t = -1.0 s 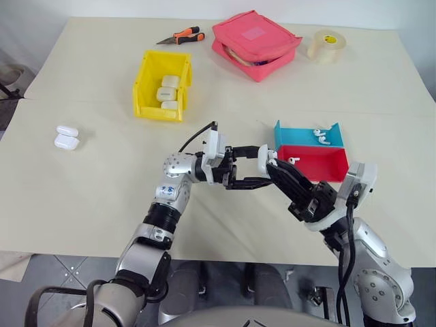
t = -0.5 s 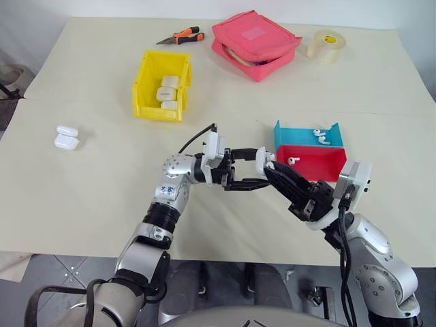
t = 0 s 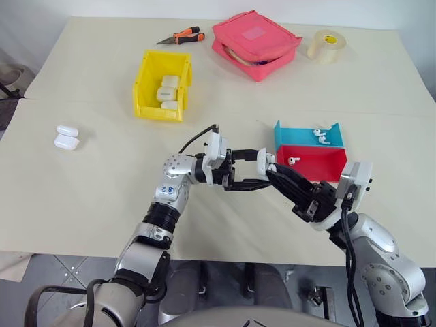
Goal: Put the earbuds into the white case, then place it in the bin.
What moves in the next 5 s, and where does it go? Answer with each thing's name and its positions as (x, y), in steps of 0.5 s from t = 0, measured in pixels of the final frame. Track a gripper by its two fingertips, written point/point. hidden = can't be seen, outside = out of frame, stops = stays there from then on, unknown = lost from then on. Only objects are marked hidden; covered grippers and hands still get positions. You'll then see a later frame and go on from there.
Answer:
white earbud charging case: (266, 164) (266, 164) (263, 154) (257, 143) (257, 152) (255, 156) (257, 150) (230, 80) (207, 79) (183, 78) (171, 78)
white earbud: (272, 168) (272, 170) (267, 161) (262, 151) (261, 159) hidden hidden hidden hidden hidden hidden
left gripper: (267, 155)/(272, 183) (268, 154)/(273, 183) (264, 142)/(269, 173) (259, 132)/(264, 162) (261, 142)/(260, 169) (261, 145)/(258, 172) (262, 138)/(260, 164) (227, 69)/(240, 93) (192, 80)/(209, 106) (158, 91)/(178, 118) (124, 109)/(144, 136)
right gripper: (266, 171)/(273, 163) (268, 175)/(276, 167) (271, 175)/(283, 162) (285, 179)/(298, 166) (272, 140)/(277, 133) (243, 152)/(245, 149) (270, 151)/(272, 147) (336, 144)/(339, 141) (337, 157)/(344, 143) (339, 170)/(349, 145) (337, 184)/(347, 153)

